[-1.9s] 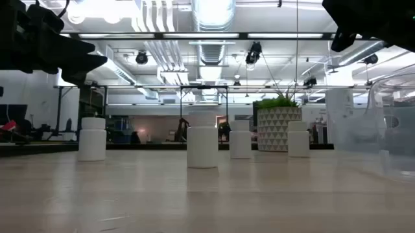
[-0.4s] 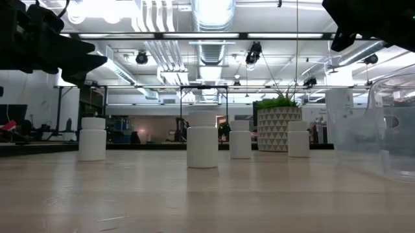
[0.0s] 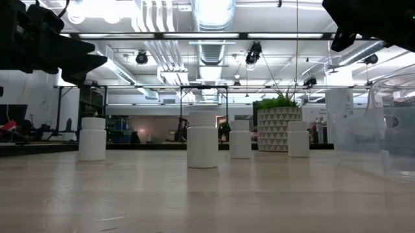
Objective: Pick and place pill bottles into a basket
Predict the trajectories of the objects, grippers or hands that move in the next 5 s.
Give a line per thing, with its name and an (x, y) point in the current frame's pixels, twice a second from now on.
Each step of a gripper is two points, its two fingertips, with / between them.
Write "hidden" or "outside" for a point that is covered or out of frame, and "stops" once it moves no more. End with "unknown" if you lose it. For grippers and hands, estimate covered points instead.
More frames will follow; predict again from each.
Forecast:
right gripper: (322, 3)/(337, 0) (322, 3)/(337, 0) (322, 3)/(337, 0) (322, 3)/(337, 0) (322, 3)/(337, 0) (322, 3)/(337, 0) (322, 3)/(337, 0) (322, 3)/(335, 0) (324, 2)/(337, 0) (327, 0)/(347, 0) outside

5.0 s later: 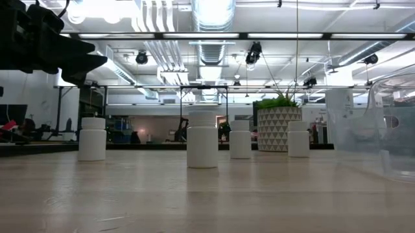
white pill bottle: (298, 139) (298, 139) (298, 139) (298, 139) (298, 139) (298, 139) (298, 139) (298, 139) (302, 137) (292, 126) (289, 75)
right gripper: outside outside outside (303, 61)/(307, 60) (297, 74)/(311, 62) (290, 93)/(312, 75) (289, 118)/(311, 102) (288, 138)/(309, 127) (297, 142)/(312, 139) (289, 131)/(301, 128) (285, 80)/(297, 76)

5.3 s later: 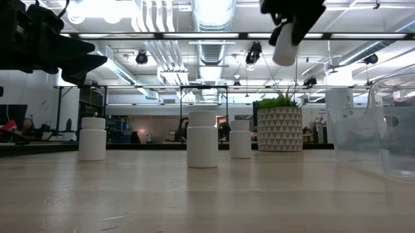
white pill bottle: (287, 45) (313, 60) (340, 76) (357, 104) (359, 124) (358, 136) (354, 137) (350, 137) stops
clear plastic basket: (381, 128) (381, 128) (381, 128) (381, 128) (380, 129) (378, 129) (375, 130) stops
right gripper: (283, 50)/(294, 45) (309, 67)/(325, 62) (336, 84)/(355, 79) (350, 109)/(374, 109) (350, 122)/(380, 130) (345, 128)/(379, 143) (333, 124)/(364, 128) (324, 110)/(344, 112) (285, 72)/(292, 74) (256, 59)/(258, 65) (244, 66)/(244, 79)

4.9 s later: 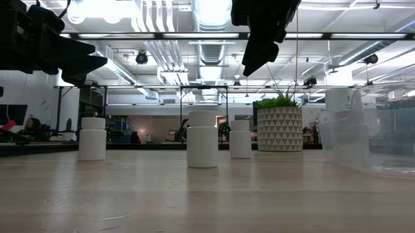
white pill bottle: (241, 139) (241, 139) (241, 139) (241, 139) (246, 139) (259, 98) (299, 57) (344, 66) (388, 87) (401, 110) (397, 118)
right gripper: (243, 64)/(245, 76) (240, 80)/(238, 94) (233, 102)/(235, 114) (232, 117)/(237, 126) (238, 125)/(243, 130) (253, 85)/(255, 87) (292, 44)/(294, 46) (334, 51)/(337, 53) (376, 70)/(380, 71) (386, 97)/(392, 103) (383, 107)/(386, 113)

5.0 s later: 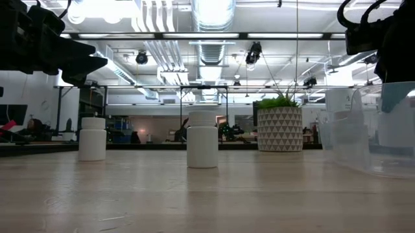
white pill bottle: (349, 137) (349, 137) (349, 137) (349, 137) (349, 137) (349, 137) (346, 137) (342, 138) stops
white pill bottle: (397, 118) (399, 135) stops
right gripper: (383, 107)/(386, 113) (378, 105)/(382, 112) (366, 88)/(367, 95) (352, 70)/(361, 65) (353, 85)/(372, 79) (349, 111)/(373, 113) (344, 122)/(368, 130) (332, 115)/(346, 121) (311, 87)/(314, 79) (263, 62)/(265, 43) (221, 51)/(223, 29)

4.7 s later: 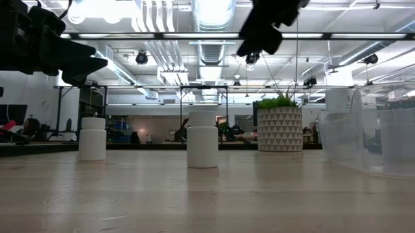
right gripper: (238, 55)/(240, 36) (210, 48)/(212, 25) (207, 47)/(209, 28) (205, 53)/(205, 36) (204, 64)/(204, 48) (196, 96)/(196, 84) (193, 108)/(195, 96) (192, 109)/(194, 101) (191, 109)/(193, 105) (194, 112)/(195, 109) (193, 113)/(199, 113)

